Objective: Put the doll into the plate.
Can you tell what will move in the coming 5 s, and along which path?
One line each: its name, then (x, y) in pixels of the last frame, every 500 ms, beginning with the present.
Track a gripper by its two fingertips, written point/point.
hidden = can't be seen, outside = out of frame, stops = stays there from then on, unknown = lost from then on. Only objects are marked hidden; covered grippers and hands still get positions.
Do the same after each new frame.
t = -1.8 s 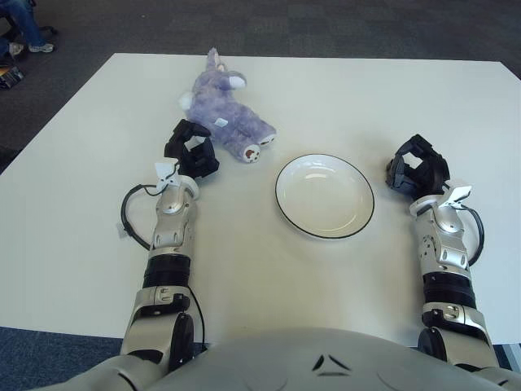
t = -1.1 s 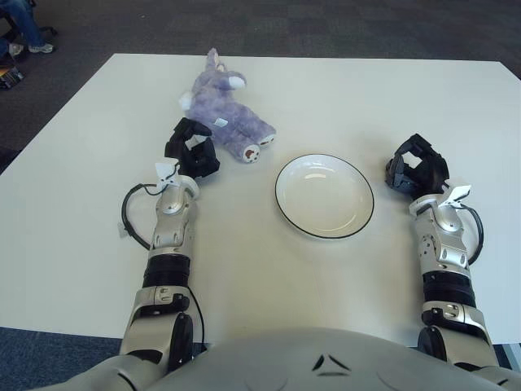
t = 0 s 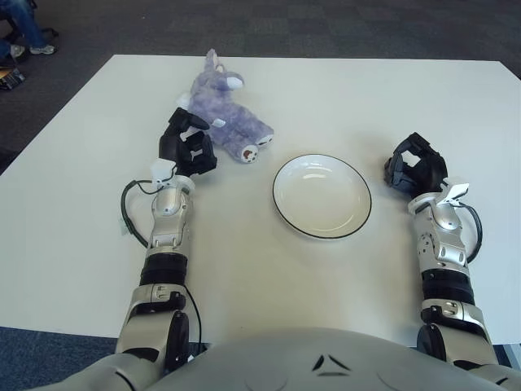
left gripper: (206, 136)/(208, 127) (198, 143)/(199, 131) (197, 147)/(194, 129) (195, 151)/(190, 126) (193, 152)/(187, 121) (191, 153)/(189, 105) (190, 154)/(192, 90) (189, 154)/(195, 81) (195, 153)/(208, 83) (201, 150)/(217, 82) (211, 150)/(227, 83)

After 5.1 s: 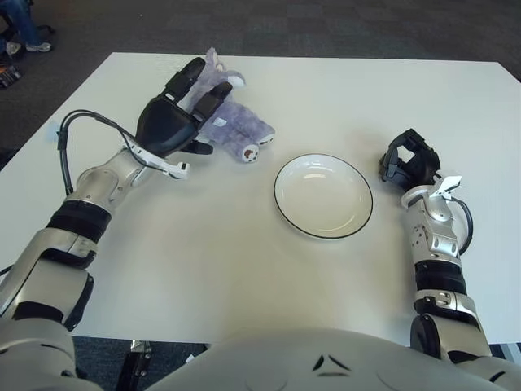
left gripper: (212, 150)/(230, 84) (220, 149)/(238, 84) (224, 150)/(243, 87) (226, 150)/(245, 89) (220, 149)/(240, 89) (213, 146)/(236, 89) (208, 141)/(232, 87) (205, 138)/(229, 87) (206, 135)/(227, 89) (207, 133)/(226, 90) (212, 132)/(227, 93)

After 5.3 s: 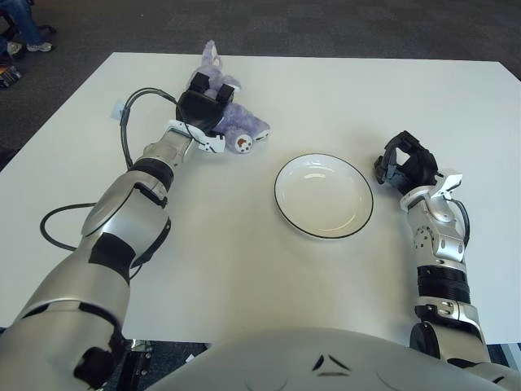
purple plush rabbit: (222, 105) (223, 105) (224, 106) (226, 107) (228, 107) (230, 107) (236, 100) (243, 95) (255, 113) (264, 143) (263, 144)
left gripper: (218, 134)/(231, 95) (224, 137)/(233, 96) (225, 137)/(234, 97) (226, 137)/(235, 98) (226, 134)/(236, 97) (226, 131)/(238, 96) (229, 125)/(241, 91) (232, 121)/(245, 88) (238, 122)/(249, 92) (245, 130)/(253, 102) (246, 135)/(254, 107)

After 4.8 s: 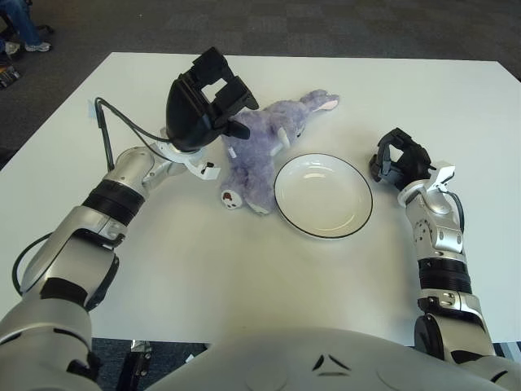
left gripper: (249, 135)/(257, 108) (242, 135)/(250, 106) (234, 134)/(243, 105) (230, 135)/(236, 96) (226, 133)/(239, 80) (227, 135)/(242, 71) (231, 141)/(246, 71) (236, 147)/(248, 72) (237, 154)/(249, 77) (237, 159)/(247, 82) (239, 164)/(251, 87)

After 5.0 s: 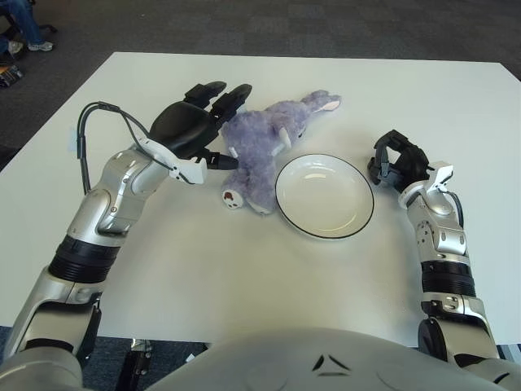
purple plush rabbit: (263, 144) (263, 144) (263, 144) (266, 143) stops
left gripper: (239, 164)/(251, 86) (244, 167)/(256, 94) (251, 169)/(262, 99) (258, 165)/(267, 97) (262, 163)/(271, 100) (265, 163)/(275, 105) (266, 165)/(281, 114) (261, 168)/(279, 122) (258, 167)/(278, 123) (255, 164)/(277, 123) (251, 161)/(275, 122)

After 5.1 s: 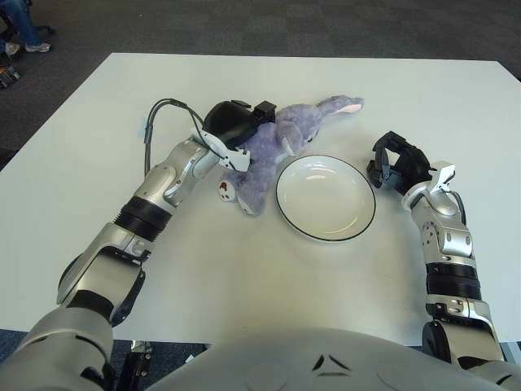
purple plush rabbit: (269, 143) (267, 141) (269, 138) (268, 138) (267, 137) (267, 136) (266, 135) (262, 134) (262, 152) (263, 159) (263, 159)
left gripper: (250, 160)/(274, 121) (251, 161)/(269, 118) (254, 157)/(272, 114) (253, 156)/(271, 113) (254, 151)/(270, 110) (255, 146)/(270, 105) (256, 140)/(270, 101) (256, 134)/(266, 99) (257, 130)/(265, 98) stops
right gripper: (379, 151)/(374, 149) (379, 150)/(374, 148) (379, 150)/(374, 148) (379, 150)/(374, 148) (379, 150)/(374, 148) (379, 150)/(374, 149) (379, 150)/(374, 149) (379, 150)/(374, 149) (376, 149)/(374, 147) (365, 143)/(369, 136) (351, 132)/(360, 120)

